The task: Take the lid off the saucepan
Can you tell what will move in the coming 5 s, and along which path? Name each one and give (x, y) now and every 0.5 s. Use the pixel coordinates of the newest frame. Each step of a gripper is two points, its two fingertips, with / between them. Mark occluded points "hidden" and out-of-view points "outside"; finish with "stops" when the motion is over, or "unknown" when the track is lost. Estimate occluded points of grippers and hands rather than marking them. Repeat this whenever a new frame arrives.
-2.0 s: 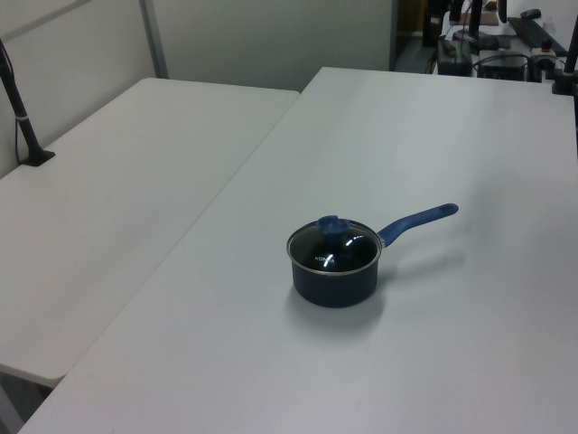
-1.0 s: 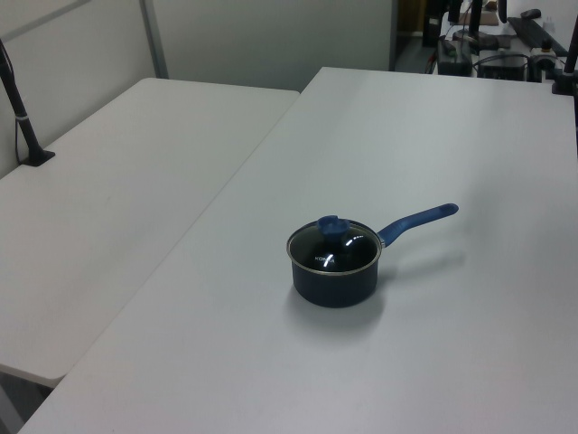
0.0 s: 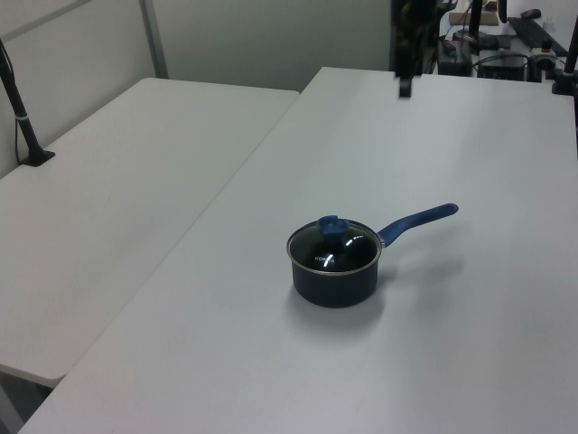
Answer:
glass lid with blue knob: (334, 245) (334, 245) (334, 245) (334, 245) (332, 247) (332, 247) (336, 250) (342, 251) (346, 246) (354, 246) (363, 243)
gripper: (415, 80)/(404, 100) (373, 163)/(349, 186) (339, 208)/(310, 229) (339, 220)/(311, 242) (340, 227)/(313, 250) (336, 232)/(316, 250) (329, 245)/(326, 248) (329, 245)/(327, 246) (329, 240)/(329, 240) (331, 230)/(331, 230) (341, 221)/(327, 232)

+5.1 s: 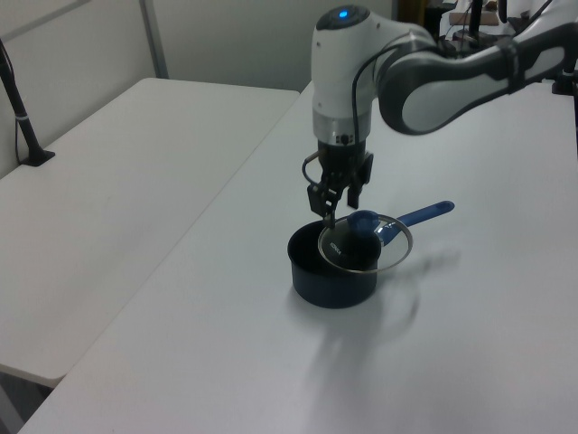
glass lid with blue knob: (366, 242) (364, 242) (364, 242) (364, 242) (364, 242) (364, 242) (357, 241) (358, 232) (361, 181) (386, 149) (417, 153)
gripper: (350, 210)/(329, 227) (371, 189)/(336, 213) (386, 201)/(342, 219) (393, 217)/(348, 235) (388, 218)/(343, 233) (381, 223)/(340, 237) (373, 231)/(347, 240) (370, 226)/(347, 235) (369, 176)/(350, 185) (390, 142)/(378, 154) (422, 143)/(416, 153)

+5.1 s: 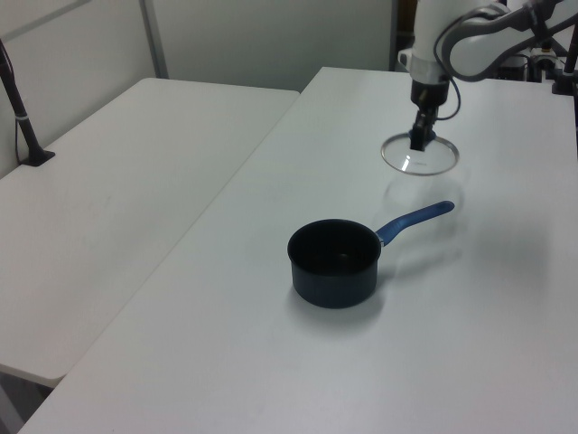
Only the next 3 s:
glass lid with blue knob: (420, 154) (428, 170) (424, 180) stops
gripper: (424, 146)/(419, 156) (431, 163)/(428, 173) (426, 174)/(423, 185) (426, 161)/(419, 180) (417, 123)/(401, 139) (452, 45)/(434, 59) (457, 28)/(442, 41)

